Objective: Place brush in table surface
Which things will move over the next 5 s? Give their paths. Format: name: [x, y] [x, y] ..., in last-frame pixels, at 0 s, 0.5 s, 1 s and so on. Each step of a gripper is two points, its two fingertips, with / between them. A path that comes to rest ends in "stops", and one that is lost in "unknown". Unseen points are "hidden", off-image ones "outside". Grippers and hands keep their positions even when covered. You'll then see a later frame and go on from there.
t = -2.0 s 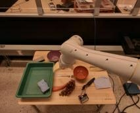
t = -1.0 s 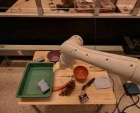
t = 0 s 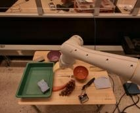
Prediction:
robot's right gripper: [71, 69]/[55, 72] [78, 69]/[62, 71] [78, 69]/[62, 71] [82, 72]/[65, 72] [91, 81]/[75, 76] [94, 84]/[79, 78] [94, 85]/[79, 79] [93, 87]/[79, 81] [93, 87]/[78, 82] [92, 88]/[78, 83] [93, 89]/[79, 83]

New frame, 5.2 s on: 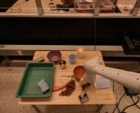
brush with black handle: [86, 91] [86, 91] [86, 91] [86, 91] [86, 91] [86, 91] [86, 91] [86, 91] [87, 91] [88, 88] [89, 84]
robot's right gripper: [93, 89]/[79, 83] [93, 90]/[79, 84] [93, 90]/[79, 84] [93, 90]/[79, 85] [93, 91]/[79, 85] [92, 91]/[79, 85] [88, 89]/[81, 87] [86, 88]/[85, 87] [85, 88]/[84, 87] [85, 85]/[84, 84] [84, 79]/[83, 79]

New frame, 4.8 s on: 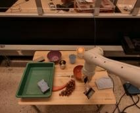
brush with black handle: [89, 85] [89, 82] [90, 83] [90, 84] [91, 85] [91, 86] [90, 86] [88, 87] [87, 88] stops
robot's right gripper: [85, 81]/[84, 81] [84, 78]/[83, 78] [85, 78]/[84, 78] [86, 80]/[85, 80] [89, 81]/[88, 80] [90, 82]/[90, 82] [89, 83]/[88, 83] [86, 84]/[85, 83] [87, 87]/[82, 84] stops

